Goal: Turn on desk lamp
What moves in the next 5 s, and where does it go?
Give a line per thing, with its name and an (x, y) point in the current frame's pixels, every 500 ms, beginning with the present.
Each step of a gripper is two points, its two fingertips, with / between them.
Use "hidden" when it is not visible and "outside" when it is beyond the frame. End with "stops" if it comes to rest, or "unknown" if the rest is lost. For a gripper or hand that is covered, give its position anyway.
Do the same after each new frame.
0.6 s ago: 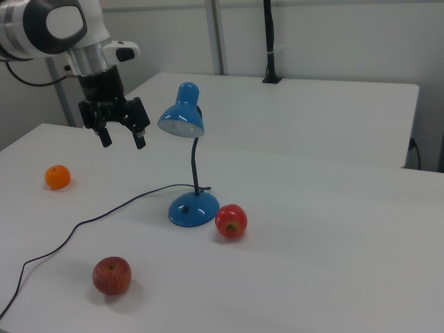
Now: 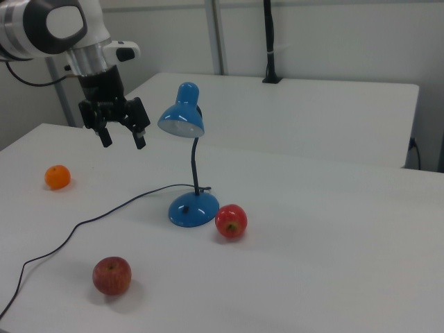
robot gripper: (108, 145)/(142, 147) (115, 152)/(137, 153) (123, 160)/(132, 159) (135, 174)/(138, 173) (149, 195)/(152, 193) (162, 208)/(165, 206) (173, 209)/(175, 207) (183, 209)/(186, 207) stops

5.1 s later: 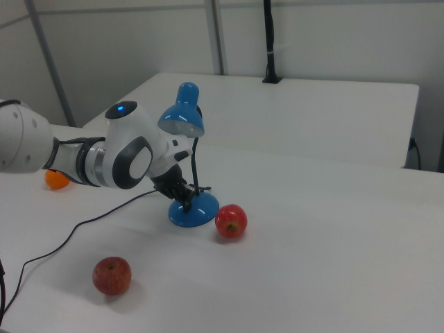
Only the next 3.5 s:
robot gripper: (186, 210)/(189, 207) (187, 209)/(190, 207) (181, 208)/(183, 206) (166, 207)/(169, 205) (149, 196)/(152, 193) (129, 165)/(135, 163) (120, 156)/(137, 157) (111, 148)/(139, 151)

